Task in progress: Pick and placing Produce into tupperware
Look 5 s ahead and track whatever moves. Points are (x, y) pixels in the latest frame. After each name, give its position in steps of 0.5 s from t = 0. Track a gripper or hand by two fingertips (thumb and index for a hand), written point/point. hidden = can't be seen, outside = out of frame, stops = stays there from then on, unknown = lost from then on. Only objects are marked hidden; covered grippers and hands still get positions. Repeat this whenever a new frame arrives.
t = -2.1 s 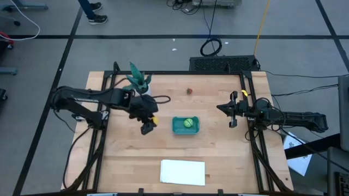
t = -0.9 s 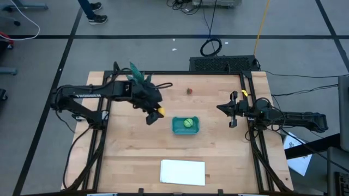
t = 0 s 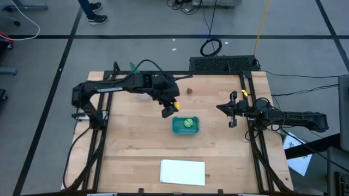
yellow lemon: (176, 105) (183, 107) (183, 105) (182, 108) (182, 111) (181, 114) (183, 119) (185, 121) (181, 121) (180, 125) (179, 126)
robot's left gripper: (176, 103)/(177, 110) (183, 105)/(183, 112) (183, 102)/(183, 109) (182, 105)/(182, 112) (182, 109)/(183, 115) (182, 112)/(182, 118) (183, 116)/(184, 122) (185, 117)/(186, 124) (182, 119)/(182, 125) (181, 121)/(180, 128) (181, 124)/(179, 130)

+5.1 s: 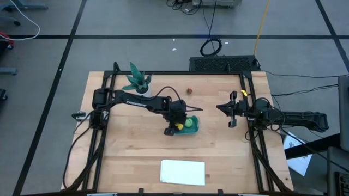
robot's left gripper: (181, 123)/(179, 130) (181, 123)/(179, 130) (182, 124)/(180, 130) (182, 123)/(180, 130) (183, 121)/(180, 130) (182, 116)/(180, 125) (181, 118)/(181, 120) (182, 118)/(181, 120) (180, 111)/(180, 113) (170, 104)/(169, 107) (153, 98)/(153, 100)

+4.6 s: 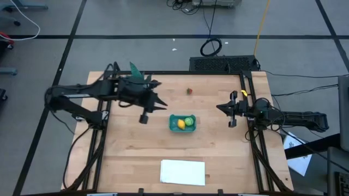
robot's left gripper: (167, 105)/(166, 108) (150, 99)/(150, 100) (146, 112)/(146, 112) (146, 114)/(146, 114) (141, 115)/(141, 115) stops
robot's right gripper: (216, 106)/(216, 106) (216, 107)/(216, 107) (216, 106)/(216, 106) (216, 107)/(216, 107) (216, 107)/(216, 107) (216, 109)/(216, 109) (216, 105)/(216, 105) (213, 104)/(213, 104) (211, 103)/(211, 103) (207, 94)/(207, 94) (202, 87)/(202, 87)

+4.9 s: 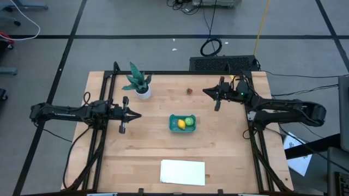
robot's right gripper: (203, 89)/(203, 89) (196, 82)/(196, 82) (195, 74)/(195, 74) (189, 68)/(189, 68) (185, 69)/(185, 69) (188, 77)/(188, 77) (191, 78)/(191, 78) (188, 79)/(188, 78) (189, 80)/(189, 80) stops

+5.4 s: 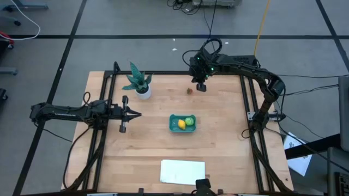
human hand: outside outside outside outside (205, 195)/(210, 187) (205, 195)/(210, 187) (204, 194)/(208, 184) (205, 192)/(207, 181) stops
robot's right gripper: (191, 81)/(191, 81) (190, 81)/(190, 81) (192, 81)/(192, 81) (190, 81)/(190, 79) (188, 81)/(189, 73) (190, 86)/(190, 77) (189, 90)/(189, 81) (189, 90)/(188, 82) stops

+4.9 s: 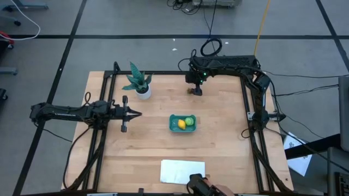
red strawberry: (189, 91) (189, 91) (189, 91) (189, 91) (189, 91) (189, 90) (189, 90) (185, 89) (182, 87) (183, 85) (186, 83)
human hand: (203, 192)/(206, 180) (203, 192)/(205, 181) (202, 192)/(204, 181) (202, 192)/(204, 181) (201, 192)/(204, 182) (200, 193)/(203, 183) (198, 193)/(202, 184) (193, 195)/(198, 188) (191, 195)/(196, 192) outside outside
robot's right gripper: (189, 92)/(188, 83) (188, 94)/(187, 84) (189, 95)/(188, 86) (188, 96)/(187, 87) (188, 95)/(188, 87) (189, 92)/(188, 88) (189, 93)/(188, 88) (184, 91)/(184, 87) (182, 90)/(182, 86) (183, 88)/(181, 83) (186, 88)/(185, 83)

